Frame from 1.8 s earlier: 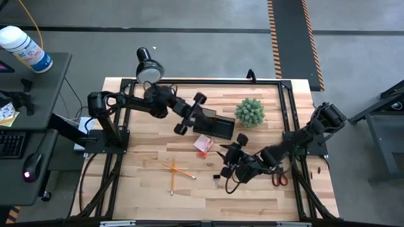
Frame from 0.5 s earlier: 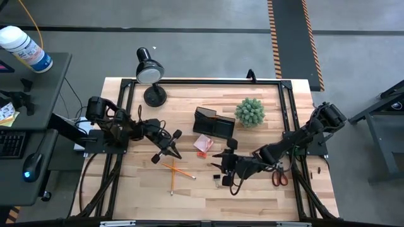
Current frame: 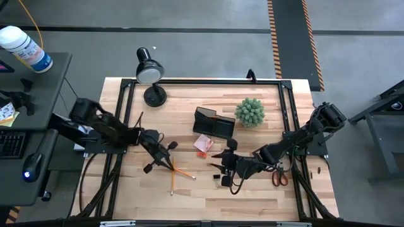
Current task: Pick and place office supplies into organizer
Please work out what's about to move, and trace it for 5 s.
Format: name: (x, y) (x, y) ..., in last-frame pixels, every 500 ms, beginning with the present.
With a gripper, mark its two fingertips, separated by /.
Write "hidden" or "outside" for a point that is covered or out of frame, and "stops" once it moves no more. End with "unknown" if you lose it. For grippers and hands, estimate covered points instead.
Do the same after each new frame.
orange pencil: (179, 171) (179, 171) (179, 171) (179, 171) (179, 171) (179, 171) (179, 171) (178, 172) (179, 169) (181, 162) (180, 157)
robot's left gripper: (173, 170)/(173, 170) (169, 161)/(169, 161) (159, 164)/(159, 164) (164, 161)/(162, 163) (166, 160)/(163, 166) (167, 163)/(165, 167) (168, 165)/(166, 168) (166, 167)/(166, 168) (166, 162)/(166, 162) (169, 145)/(169, 145) (173, 130)/(173, 130)

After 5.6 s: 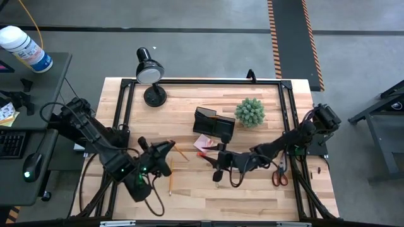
orange pencil: (178, 150) (183, 137) (186, 133) (186, 133) (187, 134) (189, 135) (191, 137) (193, 130) (194, 115) (205, 107) (212, 104)
robot's left gripper: (174, 140)/(174, 140) (176, 130)/(176, 130) (182, 125)/(181, 125) (182, 125)/(182, 125) (182, 126)/(182, 126) (185, 127)/(185, 127) (187, 129)/(185, 128) (187, 127)/(183, 125) (176, 105)/(173, 105) (167, 97)/(166, 99) (170, 104)/(171, 108)
robot's right gripper: (200, 155)/(202, 148) (195, 146)/(196, 139) (194, 137)/(196, 131) (193, 140)/(194, 134) (194, 145)/(194, 139) (194, 144)/(194, 141) (194, 142)/(194, 141) (195, 139)/(195, 138) (198, 119)/(198, 118) (218, 102)/(218, 102) (222, 102)/(222, 101)

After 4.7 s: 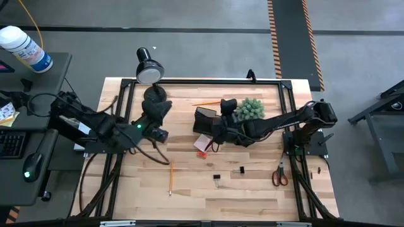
orange pencil: (209, 103) (215, 104) (220, 105) (219, 106) (215, 106) stops
robot's left gripper: (171, 101)/(171, 104) (170, 110)/(170, 115) (168, 112)/(168, 117) (168, 112)/(168, 117) (168, 112)/(168, 117) (166, 115)/(166, 120) stops

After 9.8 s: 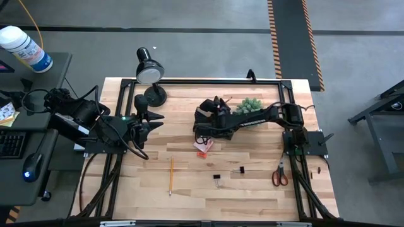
robot's right gripper: (220, 99)/(216, 97) (218, 100)/(214, 98) (216, 99)/(212, 97) (213, 91)/(211, 88) (222, 81)/(226, 76) (240, 86)/(240, 86) (238, 94)/(238, 94) (231, 99)/(231, 99) (229, 96)/(229, 96) (241, 96)/(241, 96) (245, 112)/(245, 112)

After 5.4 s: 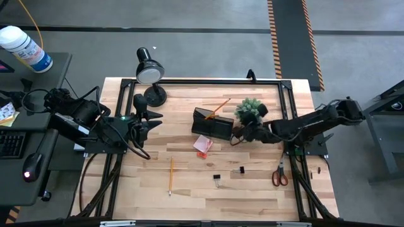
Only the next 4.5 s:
robot's right gripper: (238, 111)/(238, 111) (232, 102)/(232, 102) (227, 99)/(227, 99) (223, 101)/(223, 101) (223, 101)/(224, 100) (229, 103)/(233, 101) (228, 101)/(233, 98) (227, 100)/(231, 98) (224, 101)/(227, 99) (223, 101)/(224, 100)

